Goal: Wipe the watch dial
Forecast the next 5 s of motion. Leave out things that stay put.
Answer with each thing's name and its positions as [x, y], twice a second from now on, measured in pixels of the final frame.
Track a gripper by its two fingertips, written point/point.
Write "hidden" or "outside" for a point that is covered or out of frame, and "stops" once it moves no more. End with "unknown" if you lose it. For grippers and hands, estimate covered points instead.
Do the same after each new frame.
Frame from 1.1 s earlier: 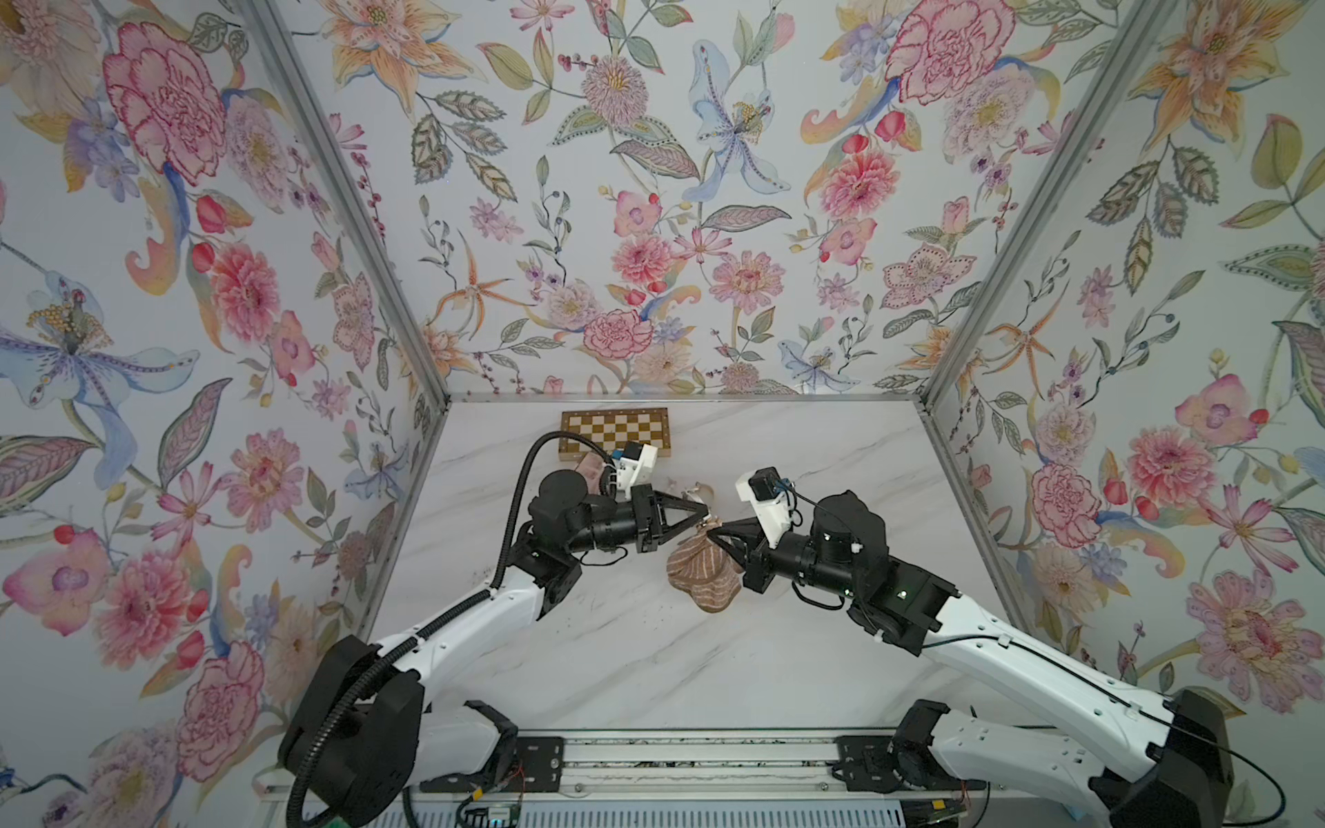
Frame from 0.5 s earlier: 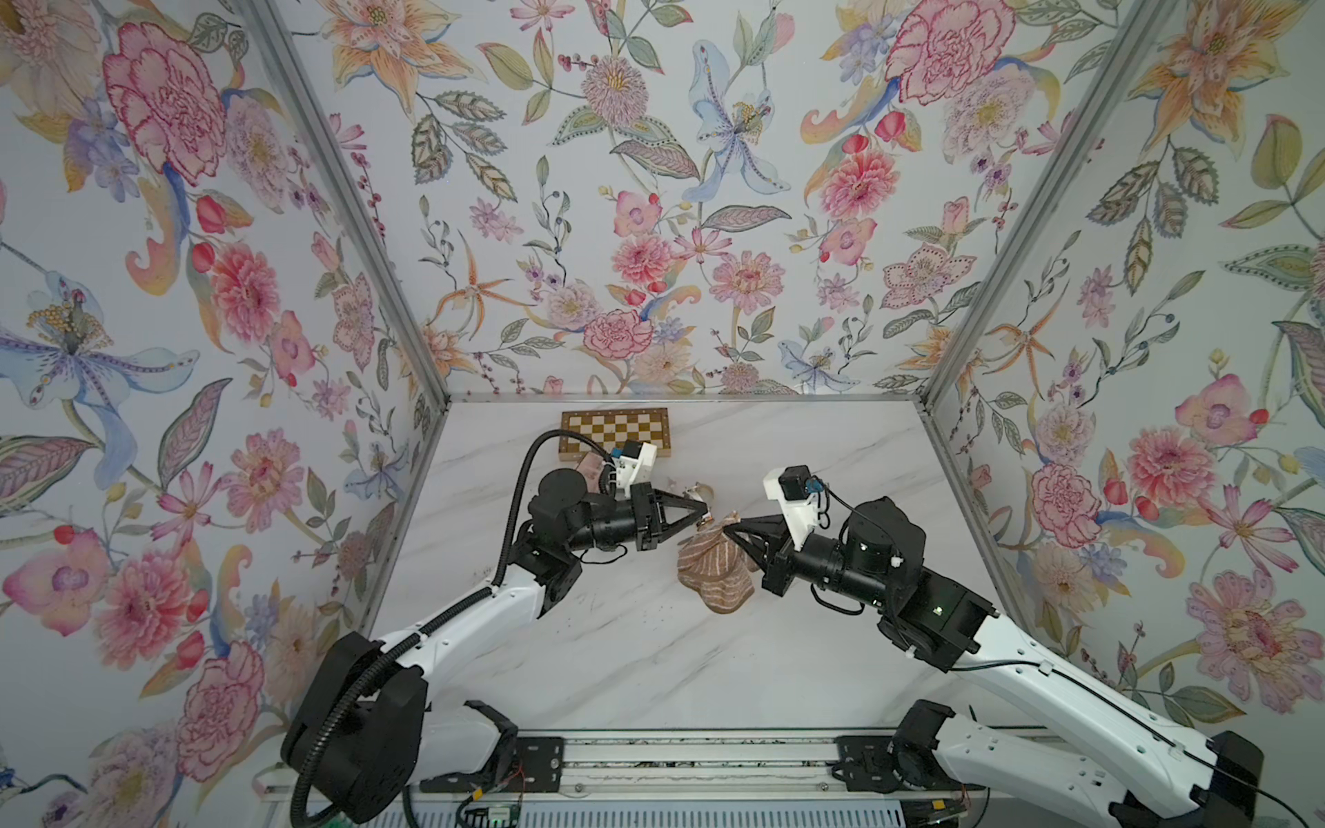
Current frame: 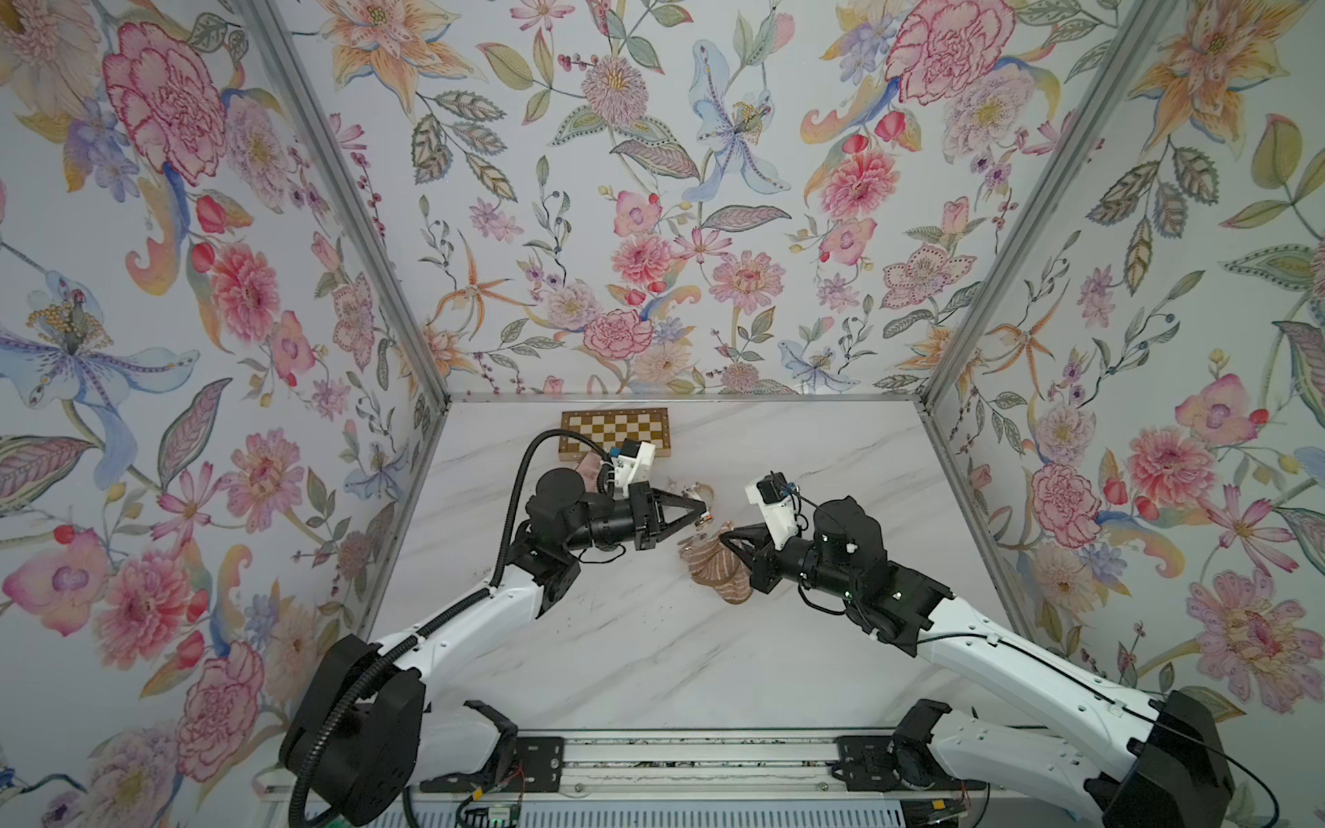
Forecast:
brown striped cloth: [714, 563] [704, 569] [745, 551] [781, 536] stops
small rose-gold watch: [706, 515] [706, 513] [683, 518] [661, 523] [649, 533] stops
robot's left gripper: [704, 508]/[704, 507] [703, 505]/[703, 505] [700, 511]/[701, 511] [662, 525]/[662, 525] [652, 542]/[653, 542] [659, 542]/[659, 542] [658, 546]/[662, 547] [654, 545]/[669, 548] [659, 538]/[677, 541] [667, 523]/[685, 526] [670, 486]/[687, 489]
robot's right gripper: [722, 535]/[722, 535] [717, 528]/[717, 528] [734, 526]/[734, 526] [790, 502]/[790, 502] stops

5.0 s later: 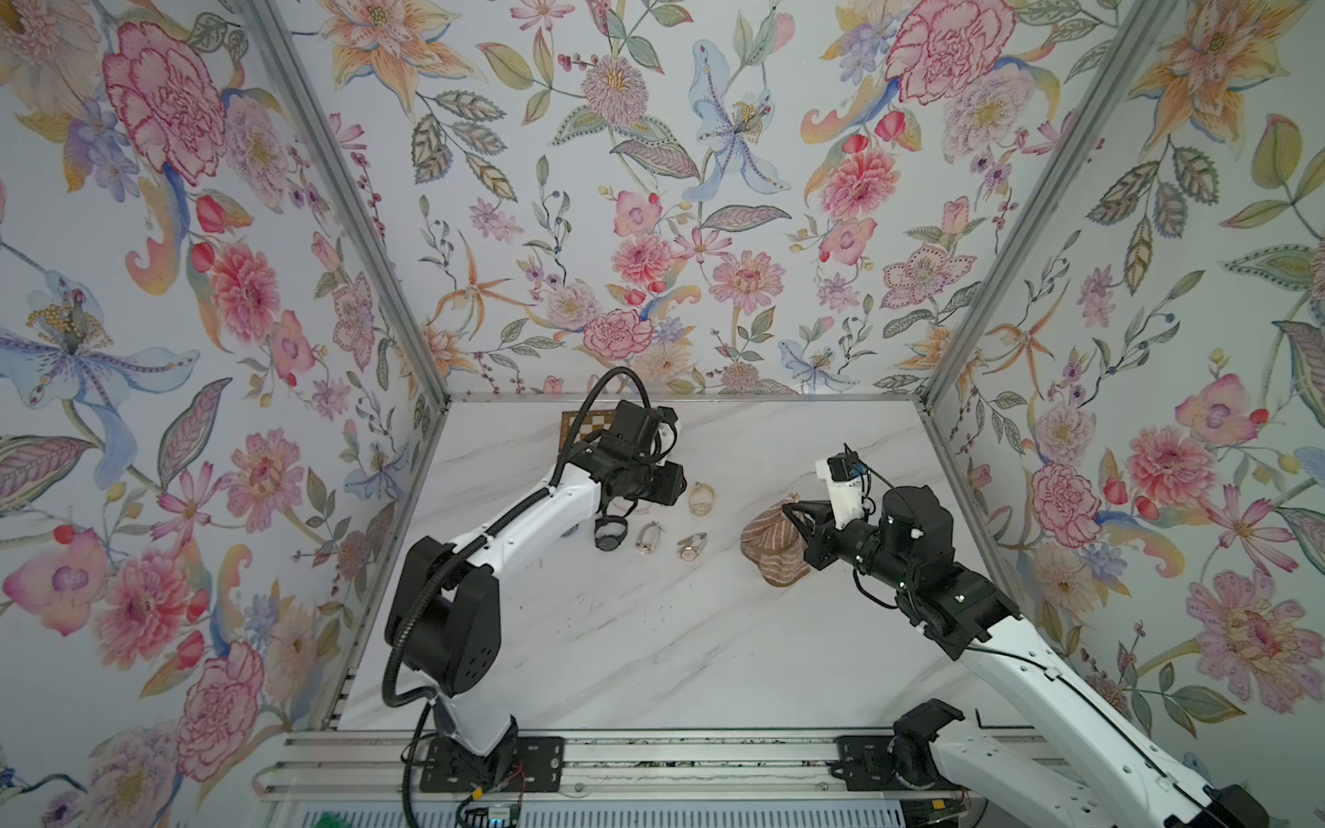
brown striped cloth: [776, 544] [774, 522] [801, 493] stops
robot's left gripper: [669, 483]/[687, 487] [627, 474]/[647, 481] [559, 486]/[598, 493] [535, 491]/[579, 495] [517, 497]/[572, 492] [490, 498]/[549, 488] [459, 505]/[518, 487] [456, 525]/[511, 508] [454, 516]/[509, 502] [458, 533]/[513, 521] [460, 512]/[515, 501]
robot's right gripper: [785, 506]/[785, 506] [784, 482]/[784, 482] [810, 457]/[810, 457] [809, 472]/[810, 473] [821, 443]/[864, 451] [860, 481]/[910, 487] [860, 495]/[910, 500] [863, 503]/[913, 508] [865, 504]/[916, 509] [861, 511]/[912, 515] [850, 498]/[900, 500]

